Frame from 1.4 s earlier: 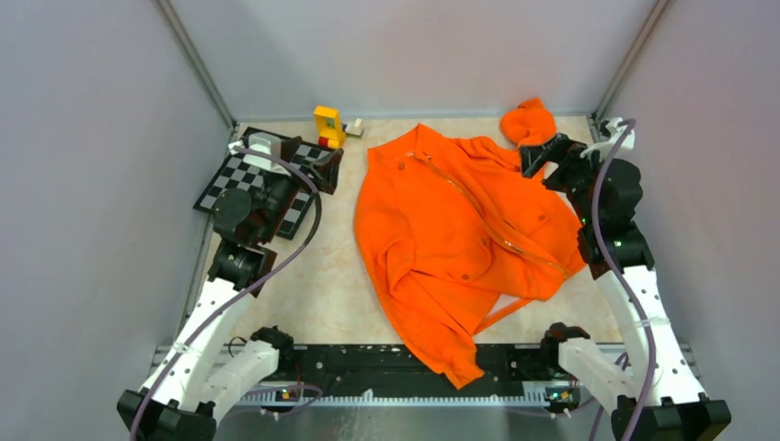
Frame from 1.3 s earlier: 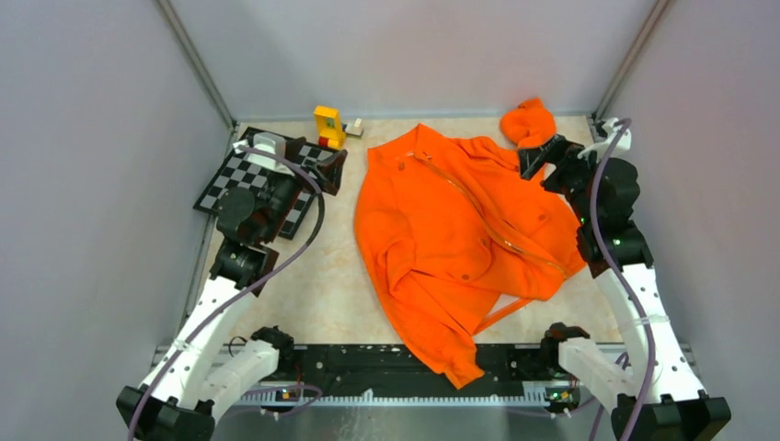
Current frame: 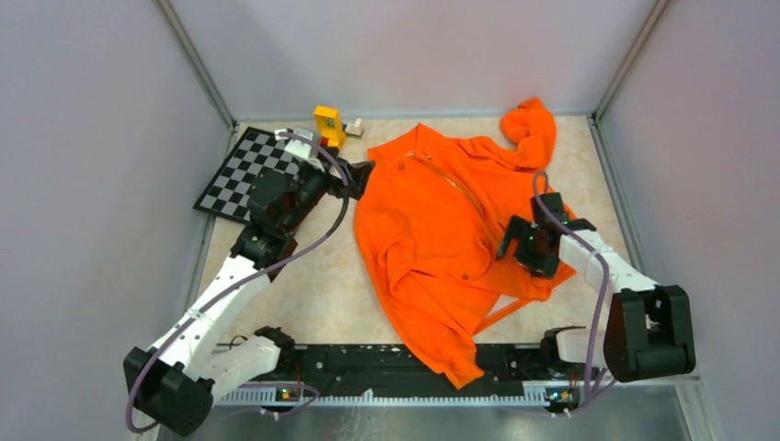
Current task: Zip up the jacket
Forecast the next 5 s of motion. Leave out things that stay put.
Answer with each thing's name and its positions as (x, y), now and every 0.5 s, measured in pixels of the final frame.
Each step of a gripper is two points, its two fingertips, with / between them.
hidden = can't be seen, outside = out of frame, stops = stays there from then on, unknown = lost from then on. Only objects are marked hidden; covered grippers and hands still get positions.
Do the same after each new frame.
robot's left gripper: (341, 149)/(373, 161) (354, 156)/(383, 167) (356, 157)/(385, 168) (360, 160)/(388, 170) (363, 162)/(390, 172) (363, 162)/(391, 172) (392, 208)/(407, 206) (451, 273)/(455, 268) (461, 278)/(464, 273) (464, 274)/(467, 270) (470, 269)/(471, 268)
robot's right gripper: (497, 259)/(528, 273) (457, 272)/(484, 279) (491, 260)/(522, 269) (496, 275)/(519, 282) (501, 283)/(513, 285) (496, 283)/(496, 283) (460, 264)/(460, 264) stops

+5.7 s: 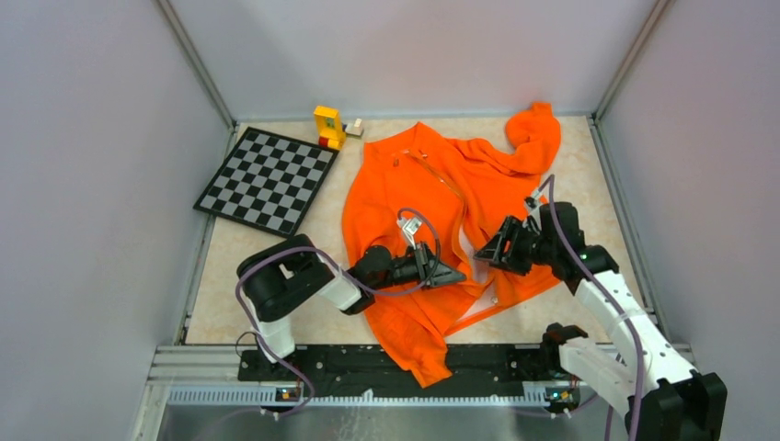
robot's left gripper: (465, 276)/(465, 276) (462, 279)/(462, 279) (462, 285)/(462, 285) (456, 300)/(466, 295) (438, 252)/(454, 244) (455, 237)/(471, 233) (449, 231)/(463, 227) (455, 227)/(456, 226) (434, 197)/(434, 197) (415, 202)/(415, 202) (409, 184)/(409, 184)
robot's right gripper: (477, 256)/(489, 262) (501, 291)/(517, 299) (469, 241)/(489, 244) (461, 262)/(482, 262) (469, 262)/(490, 262) (456, 278)/(479, 271) (457, 288)/(480, 277) (473, 277)/(473, 277) (465, 280)/(465, 280) (447, 281)/(447, 281) (441, 276)/(441, 276)

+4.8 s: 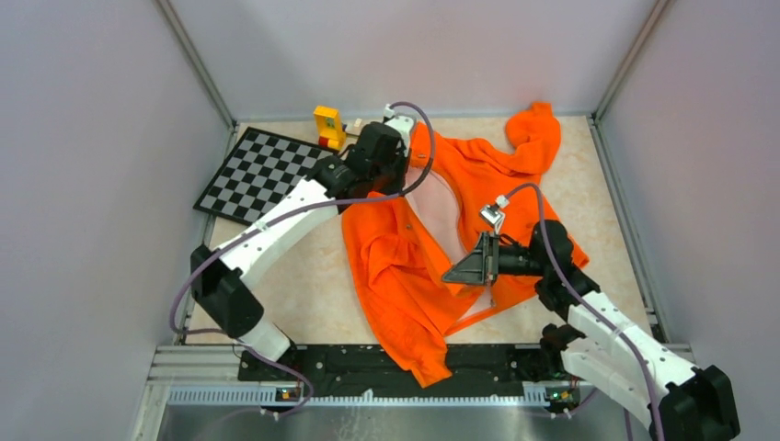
robot's left gripper: (401, 182)/(401, 182) (420, 215)/(420, 215) (380, 194)/(410, 200) (419, 277)/(434, 270) (438, 283)/(449, 272) (452, 287)/(456, 283) (454, 288)/(455, 288) (453, 288)/(455, 287) (452, 288)/(457, 285) (456, 291)/(456, 291) (454, 295)/(454, 295)
robot's right gripper: (442, 279)/(442, 279) (455, 291)/(455, 291) (455, 292)/(455, 292) (454, 290)/(454, 290) (456, 293)/(456, 293) (456, 297)/(456, 297) (453, 294)/(458, 297) (454, 295)/(456, 297) (455, 298)/(455, 298) (451, 301)/(452, 301) (456, 289)/(459, 292)

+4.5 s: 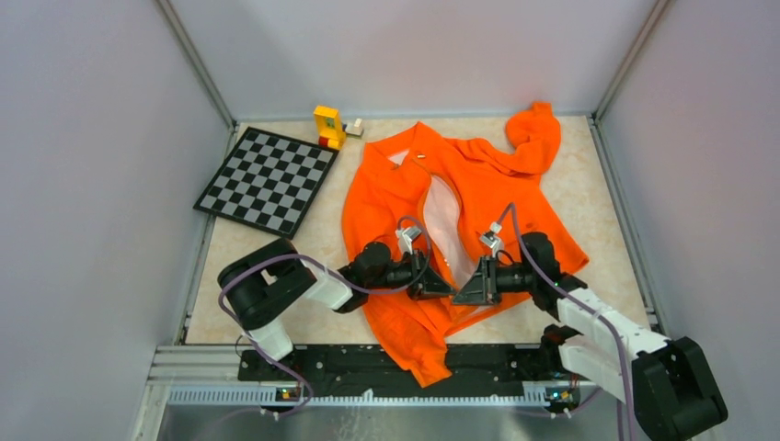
robot's right gripper: (451, 301)/(452, 301) (456, 290)/(459, 292) (457, 295)/(457, 296) (456, 294)/(456, 294) (455, 281)/(455, 281) (456, 284)/(456, 284) (457, 284)/(457, 284) (461, 268)/(466, 270) (489, 274)/(502, 279) (492, 294)/(504, 296) (495, 295)/(508, 298)

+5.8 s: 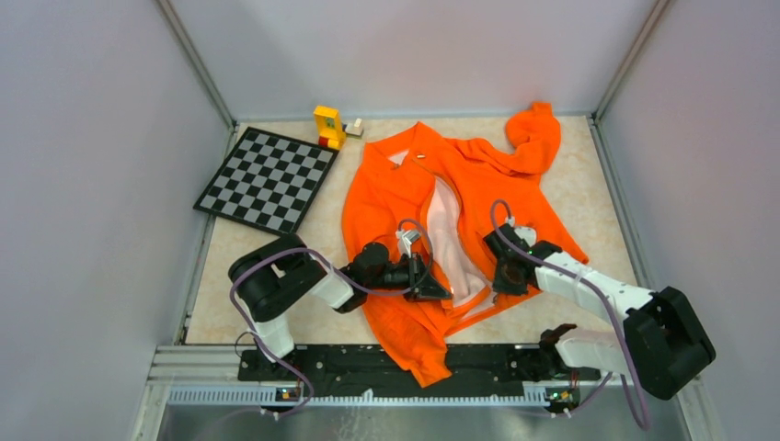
orange jacket: (450, 233) (445, 233) (439, 245) stops
robot's left gripper: (451, 296)/(451, 296) (451, 292)/(451, 292) (456, 271)/(456, 271) (449, 277)/(449, 277) stops
robot's right gripper: (501, 290)/(503, 291) (478, 255)/(478, 255) (450, 266)/(450, 266) (492, 238)/(492, 238) (463, 258)/(463, 258) (452, 262)/(452, 262) (456, 261)/(456, 261) (451, 278)/(451, 278) (463, 257)/(463, 257) (460, 260)/(460, 260) (456, 261)/(456, 261)

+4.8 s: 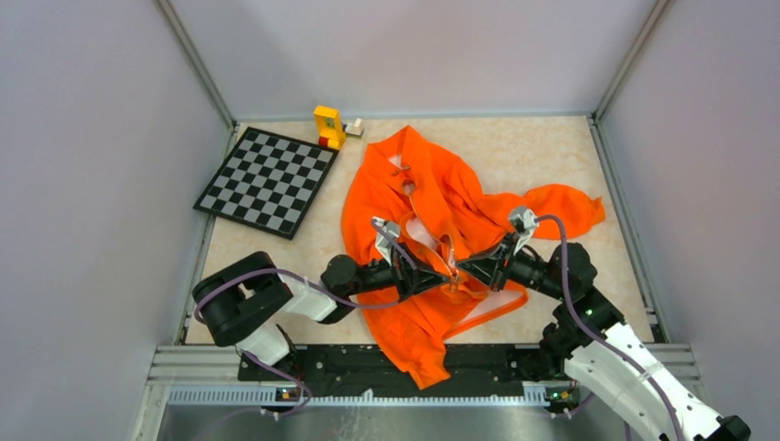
robot's left gripper: (450, 278)/(450, 278) (450, 274)/(450, 274) (449, 271)/(449, 271) (451, 267)/(451, 267) (453, 267)/(453, 267) (451, 262)/(451, 262) (448, 266)/(448, 266) (448, 266)/(448, 266) (452, 264)/(452, 264) (455, 261)/(455, 261) (459, 258)/(459, 258)
robot's right gripper: (457, 260)/(457, 260) (456, 260)/(456, 260) (458, 258)/(458, 258) (458, 256)/(458, 256) (461, 250)/(461, 250) (461, 248)/(461, 248) (466, 258)/(466, 258) (466, 249)/(466, 249) (463, 251)/(463, 251) (464, 246)/(464, 246) (465, 242)/(465, 242)

